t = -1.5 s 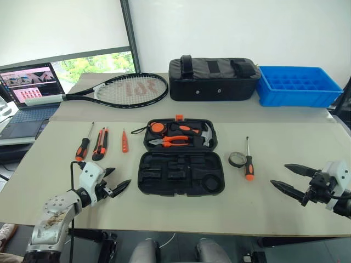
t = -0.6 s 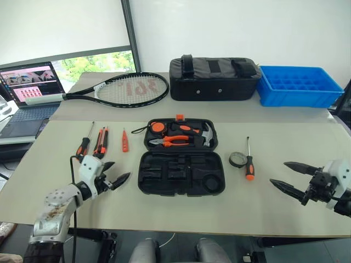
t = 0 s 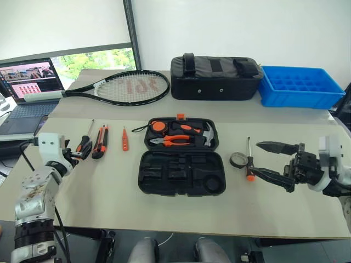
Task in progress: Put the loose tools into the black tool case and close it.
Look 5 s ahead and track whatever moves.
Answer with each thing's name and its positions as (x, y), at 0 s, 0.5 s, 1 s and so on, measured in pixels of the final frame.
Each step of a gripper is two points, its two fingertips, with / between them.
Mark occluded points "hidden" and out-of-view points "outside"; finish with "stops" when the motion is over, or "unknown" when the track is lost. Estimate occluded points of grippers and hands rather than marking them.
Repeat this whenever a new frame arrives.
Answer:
black and orange Phillips screwdriver: (84, 143) (82, 129) (80, 116) (96, 110) (160, 147) (175, 156) (174, 156) (174, 154) stops
left gripper: (70, 140)/(91, 141) (71, 131)/(88, 133) (73, 122)/(84, 124) (90, 112)/(100, 116) (149, 144)/(149, 152) (163, 150)/(162, 160) (162, 151)/(162, 161) (166, 146)/(168, 162) (174, 143)/(178, 159) (179, 142)/(183, 154) (180, 146)/(182, 154)
right gripper: (256, 144)/(248, 168) (257, 143)/(250, 168) (259, 143)/(251, 167) (263, 144)/(256, 168) (271, 152)/(264, 175) (276, 157)/(267, 180) (276, 156)/(268, 180) (277, 156)/(267, 180) (278, 155)/(267, 179) stops

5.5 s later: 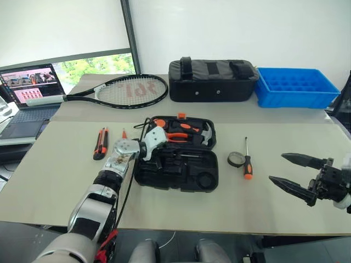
black and orange flathead screwdriver: (247, 161) (249, 161) (249, 162) (247, 161) (245, 160) (231, 159) (210, 159) (193, 161) (189, 162) stops
black tape roll: (236, 159) (237, 159) (237, 160) (235, 160) (232, 160) stops
left gripper: (178, 148)/(178, 152) (162, 144)/(161, 161) (153, 143)/(151, 169) (153, 144)/(151, 171) (153, 146)/(150, 173) (145, 144)/(144, 171) (131, 141)/(133, 167) (118, 139)/(123, 164) (117, 140)/(122, 165) (117, 140)/(122, 165) (115, 137)/(125, 155)
right gripper: (281, 155)/(269, 176) (268, 163)/(250, 175) (258, 168)/(238, 173) (256, 167)/(240, 172) (254, 166)/(243, 171) (241, 164)/(233, 169) (221, 159)/(219, 167) (203, 157)/(206, 167) (202, 147)/(199, 170) (188, 150)/(190, 157) (195, 149)/(195, 156)

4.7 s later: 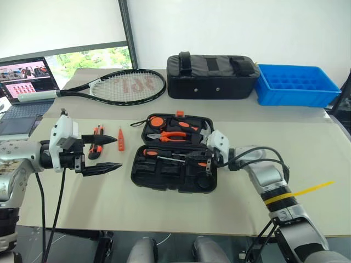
orange voltage tester pen: (121, 139) (123, 139) (125, 138) (127, 138) (127, 138) (132, 137) (161, 147) (163, 153) (166, 158) (167, 162) (166, 162)
orange and black utility knife: (97, 142) (99, 141) (101, 140) (102, 140) stops
black tape roll: (229, 160) (231, 161) (233, 162) stops
left gripper: (117, 140)/(123, 164) (114, 135)/(126, 149) (111, 129)/(129, 134) (114, 129)/(133, 130) (120, 134)/(135, 135) (128, 136)/(133, 137) (157, 144)/(157, 152) (161, 149)/(160, 158) (164, 154)/(163, 163) (166, 157)/(165, 168) (171, 151)/(166, 167)
right gripper: (185, 156)/(188, 159) (202, 144)/(200, 155) (219, 132)/(213, 151) (237, 128)/(230, 150) (253, 127)/(247, 150) (257, 128)/(251, 153) (263, 140)/(259, 166) (264, 142)/(260, 168) (266, 144)/(261, 170) stops

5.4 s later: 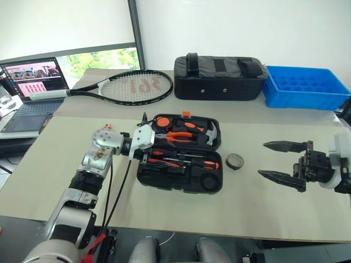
orange and black utility knife: (104, 141) (104, 141) (104, 141) (104, 141) (104, 141) (104, 141) (104, 141) (104, 140) (124, 139) (162, 154) (170, 178)
left gripper: (174, 146)/(168, 166) (171, 153)/(166, 163) (167, 157)/(163, 162) (167, 160)/(164, 163) (166, 160)/(164, 163) (137, 134)/(145, 140) (108, 128)/(124, 133) (94, 142)/(111, 144) (119, 139)/(126, 144) (154, 148)/(155, 162) (159, 169)/(158, 185)
right gripper: (263, 145)/(257, 171) (263, 144)/(257, 170) (263, 143)/(257, 168) (263, 143)/(256, 169) (262, 144)/(256, 169) (257, 139)/(251, 164) (250, 134)/(246, 160) (246, 133)/(243, 158) (248, 137)/(245, 163) (254, 145)/(251, 170) (259, 147)/(255, 173)

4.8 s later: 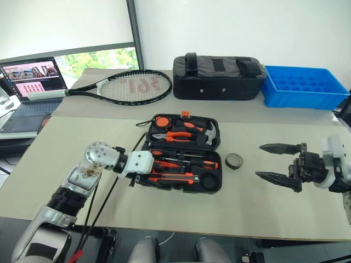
black tape roll: (234, 161) (234, 161) (235, 161) (235, 161) (235, 161) (235, 161) (235, 161) (234, 161) (232, 160) (232, 160) (229, 157)
left gripper: (160, 170)/(159, 185) (158, 169)/(156, 184) (162, 167)/(159, 185) (168, 170)/(166, 182) (174, 173)/(173, 180) (179, 175)/(178, 179) (181, 175)/(179, 178) (178, 169)/(176, 176) (168, 143)/(166, 169) (166, 140)/(165, 169) (166, 142)/(164, 174)
right gripper: (259, 147)/(255, 173) (259, 147)/(254, 174) (259, 147)/(254, 173) (259, 147)/(254, 173) (259, 147)/(254, 173) (259, 147)/(254, 173) (260, 148)/(255, 174) (258, 149)/(253, 174) (240, 150)/(238, 174) (229, 159)/(229, 172) (229, 159)/(228, 164)

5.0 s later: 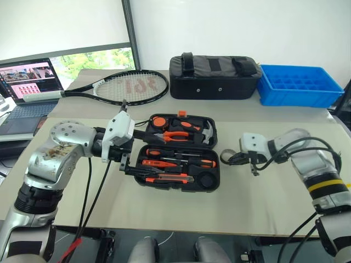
black tape roll: (229, 157) (216, 165) (209, 175) (208, 179) (207, 180) (205, 180) (204, 180) (204, 181) (206, 182) (205, 183) (207, 179)
left gripper: (166, 142)/(164, 174) (164, 142)/(162, 174) (163, 143)/(160, 175) (153, 136)/(155, 161) (141, 127)/(149, 140) (144, 127)/(146, 134) (150, 129)/(147, 132) (140, 129)/(139, 133) (146, 130)/(143, 133) (141, 128)/(139, 131) (141, 126)/(139, 129)
right gripper: (229, 159)/(228, 164) (217, 168)/(216, 174) (206, 176)/(208, 186) (210, 157)/(209, 172) (221, 132)/(212, 145) (215, 131)/(212, 138) (212, 130)/(212, 134) (212, 130)/(213, 134) (214, 130)/(214, 134) (213, 130)/(213, 134) (214, 126)/(214, 130)

